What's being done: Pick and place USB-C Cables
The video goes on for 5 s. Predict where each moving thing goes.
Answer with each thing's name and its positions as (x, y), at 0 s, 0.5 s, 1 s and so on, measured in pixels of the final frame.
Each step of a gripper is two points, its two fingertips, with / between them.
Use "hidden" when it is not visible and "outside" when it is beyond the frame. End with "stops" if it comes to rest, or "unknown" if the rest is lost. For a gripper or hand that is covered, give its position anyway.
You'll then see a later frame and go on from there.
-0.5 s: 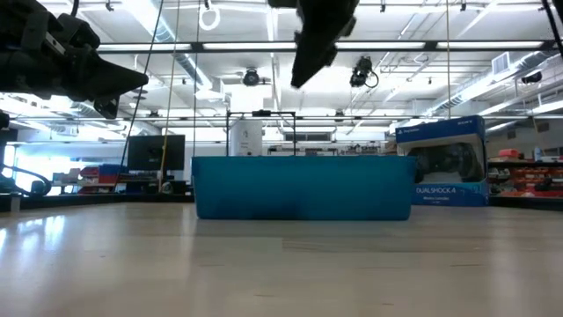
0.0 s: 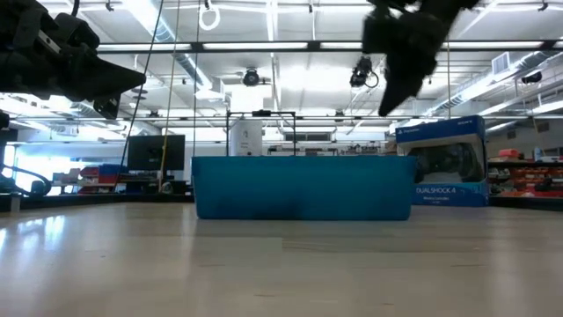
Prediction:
robot's right gripper: (380, 113)/(380, 114) (415, 137)/(415, 137) (428, 98)/(428, 98) (440, 76)/(440, 76) (441, 68)/(440, 69) stops

